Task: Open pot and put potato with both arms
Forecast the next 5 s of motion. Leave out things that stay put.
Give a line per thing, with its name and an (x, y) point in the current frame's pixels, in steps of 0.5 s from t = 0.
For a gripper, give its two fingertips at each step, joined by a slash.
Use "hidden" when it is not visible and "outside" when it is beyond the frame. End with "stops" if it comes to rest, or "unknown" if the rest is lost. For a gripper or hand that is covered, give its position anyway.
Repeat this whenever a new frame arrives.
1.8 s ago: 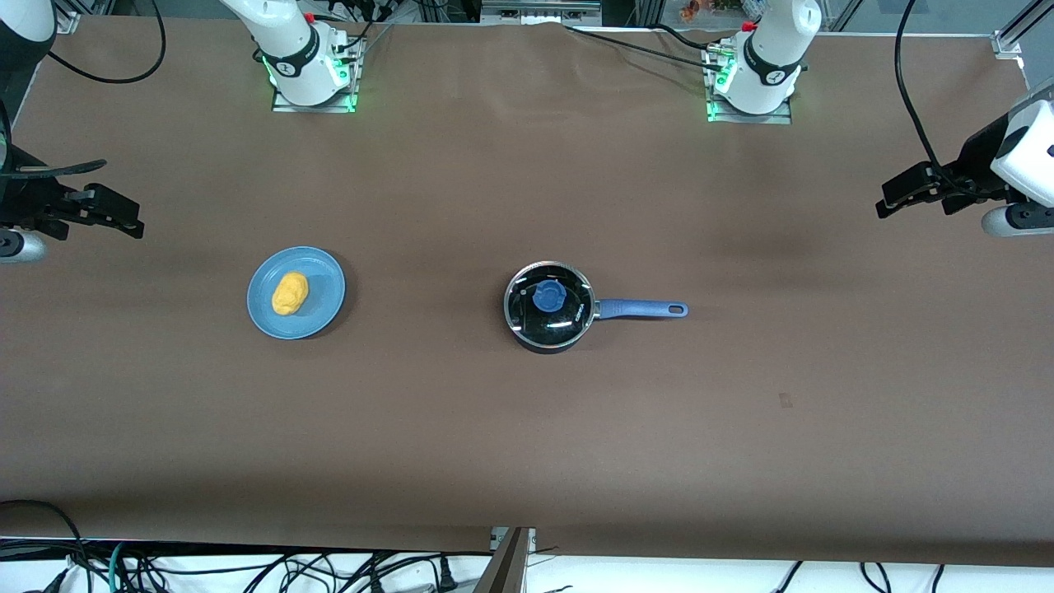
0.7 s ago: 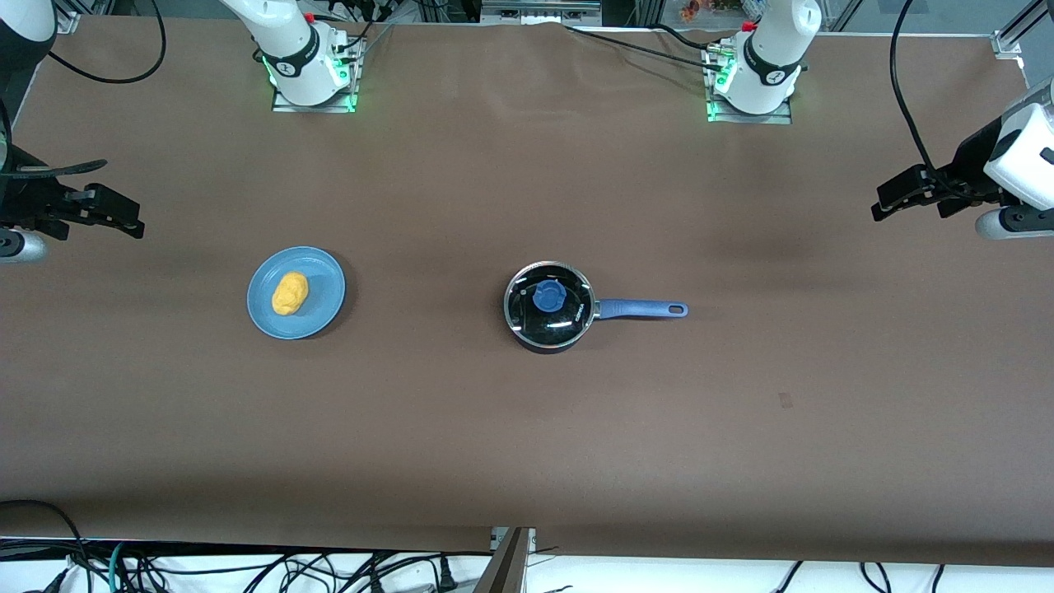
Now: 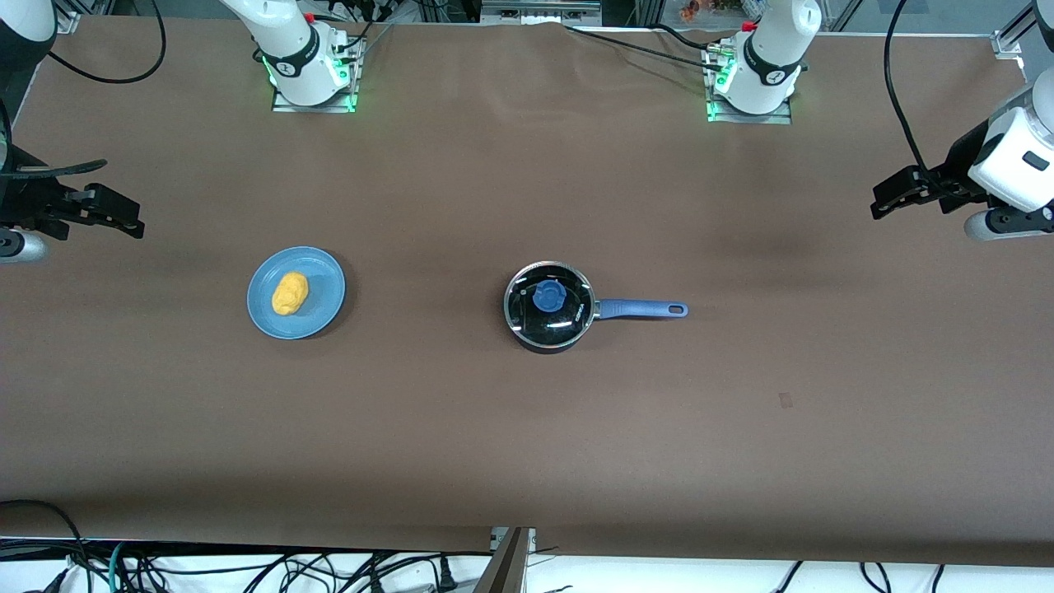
robot's left gripper: (875, 213)/(939, 207) (877, 215)/(940, 208) (868, 212)/(931, 206) (803, 229)/(860, 227) (674, 243)/(725, 236) (560, 245)/(608, 238) (526, 264)/(573, 262) (524, 286)/(571, 283) (528, 292)/(574, 290) (531, 293)/(566, 292) (534, 296)/(563, 295)
robot's right gripper: (70, 233)/(139, 232) (70, 233)/(139, 232) (71, 233)/(139, 232) (70, 233)/(139, 232) (84, 241)/(151, 240) (141, 260)/(198, 259) (204, 260)/(251, 268) (234, 271)/(278, 284) (255, 282)/(296, 295) (261, 282)/(302, 295) (269, 285)/(306, 297)

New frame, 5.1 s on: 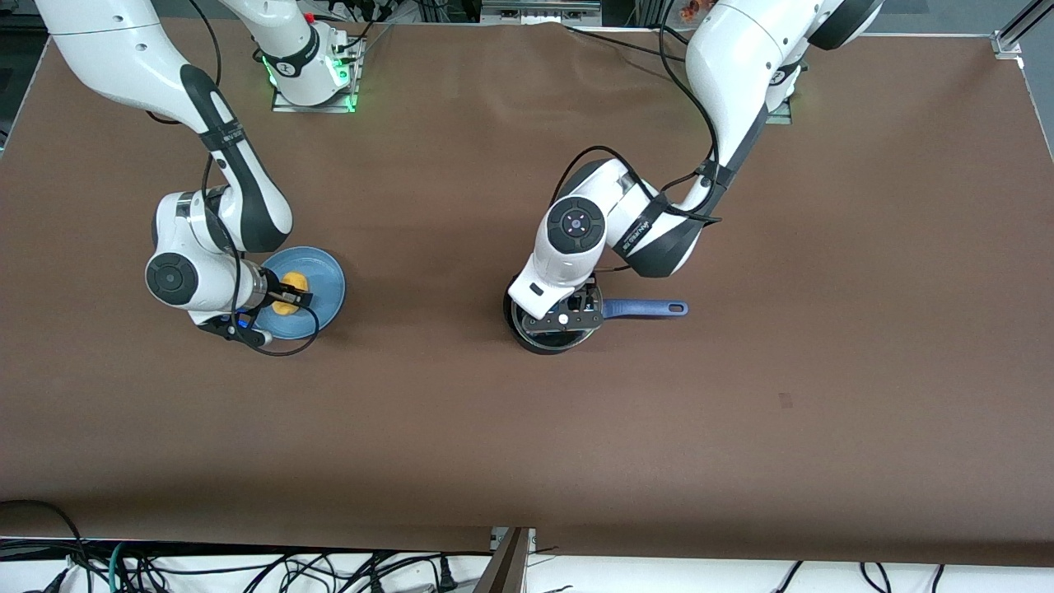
yellow potato: (290, 293) (290, 295) (292, 301) (382, 286) (471, 285) (523, 309) (539, 313) (549, 309) (556, 309) (561, 314) (566, 319)
glass lid with blue knob: (553, 306) (560, 315) (607, 326) (711, 318) (815, 316) (837, 323) (834, 333) (830, 345) stops
robot's left gripper: (534, 296)/(563, 295) (539, 304)/(568, 302) (591, 316)/(622, 315) (699, 308)/(732, 314) (820, 295)/(849, 307) (833, 305)/(857, 318) (821, 333)/(844, 346) (833, 340)/(870, 361) (872, 315)/(915, 337) (844, 263)/(901, 281) (828, 222)/(892, 231)
robot's right gripper: (273, 286)/(304, 296) (281, 289)/(304, 296) (282, 297)/(307, 303) (364, 280)/(391, 285) (472, 268)/(499, 273) (512, 307)/(537, 312) (545, 301)/(569, 305) (545, 299)/(568, 303) (540, 298)/(569, 303) (519, 292)/(561, 301) (424, 300)/(475, 306)

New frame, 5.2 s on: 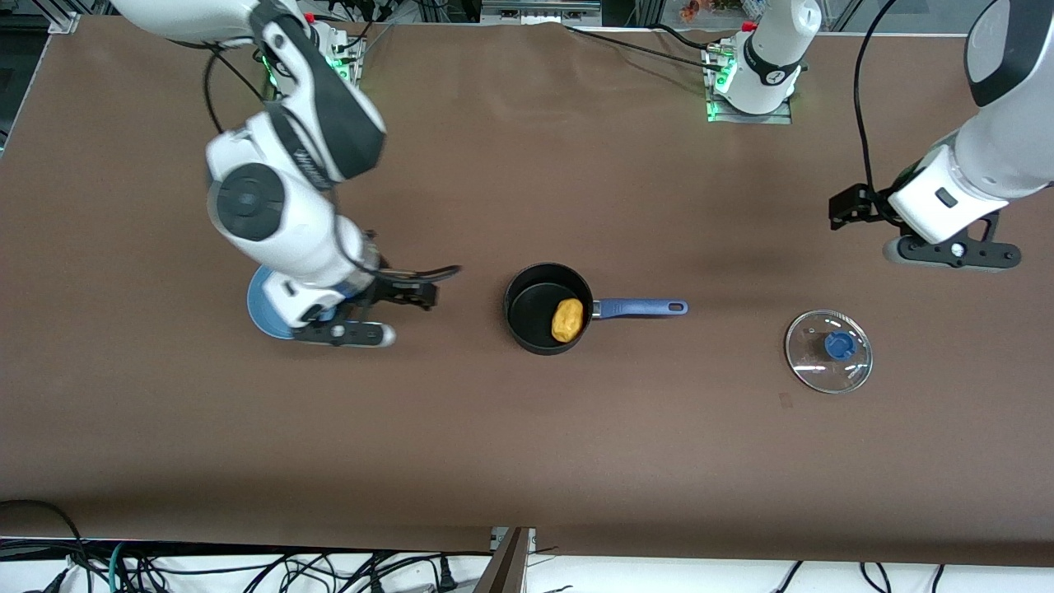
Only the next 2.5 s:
robot's left gripper: (836, 225)/(900, 231) (879, 249)/(942, 248) (889, 245)/(952, 240) (887, 237)/(953, 233) (892, 248)/(958, 244) (893, 251)/(960, 248)
robot's right gripper: (369, 302)/(422, 304) (220, 284)/(280, 276) (111, 235)/(180, 231) (92, 211)/(163, 209) (86, 192)/(157, 189) (88, 194)/(158, 191)

